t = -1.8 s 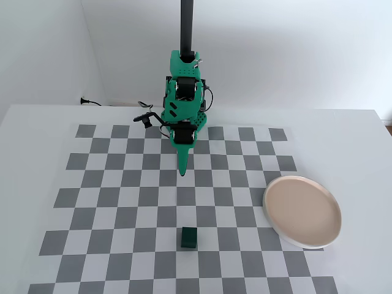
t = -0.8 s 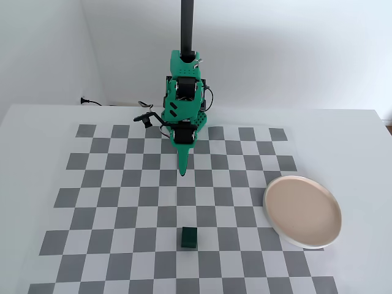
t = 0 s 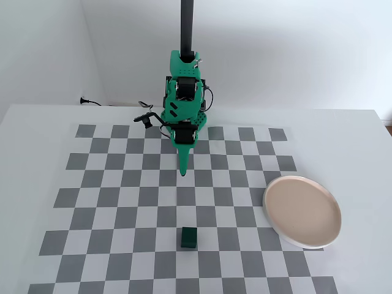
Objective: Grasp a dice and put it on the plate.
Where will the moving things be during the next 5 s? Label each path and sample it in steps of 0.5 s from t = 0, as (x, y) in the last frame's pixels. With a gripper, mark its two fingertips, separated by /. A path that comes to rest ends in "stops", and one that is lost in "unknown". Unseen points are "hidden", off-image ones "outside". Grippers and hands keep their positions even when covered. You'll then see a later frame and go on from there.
gripper: (181, 176)/(181, 176) (178, 176)/(178, 176) (174, 176)/(174, 176) (173, 178)/(173, 178) (179, 179)/(182, 179) (188, 179)/(212, 179) (184, 182)/(213, 182) (178, 198)/(209, 200) (176, 220)/(212, 222) (176, 236)/(208, 238) (175, 245)/(207, 248)

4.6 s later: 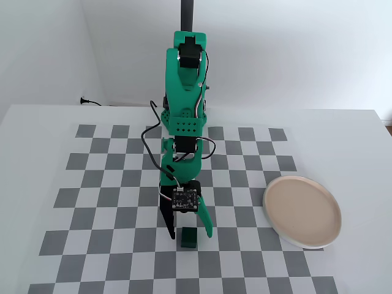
dark green cube: (189, 238) (189, 238) (184, 238) (183, 236) (203, 230) (237, 216) (264, 193) (280, 172) (285, 178) (294, 193) (308, 204)
gripper: (175, 239)/(208, 241) (175, 248)/(207, 250) (173, 253)/(184, 254) (173, 252)/(184, 252) (194, 249)/(206, 249) (233, 238)/(245, 235) (267, 213)/(277, 208) (283, 185)/(291, 179) (289, 195)/(296, 189) (296, 213)/(303, 206) (312, 219)/(325, 207)

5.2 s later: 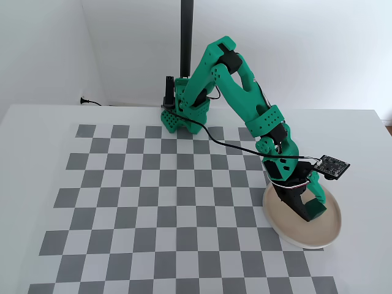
gripper: (309, 220)/(324, 205) (308, 217)/(322, 203) (289, 213)/(295, 210) (244, 209)/(244, 209) (224, 193)/(224, 193) (199, 191)/(199, 191) (189, 182)/(189, 182) (183, 179)/(183, 179) (183, 173)/(183, 173) (183, 170)/(183, 170) (178, 170)/(178, 170)

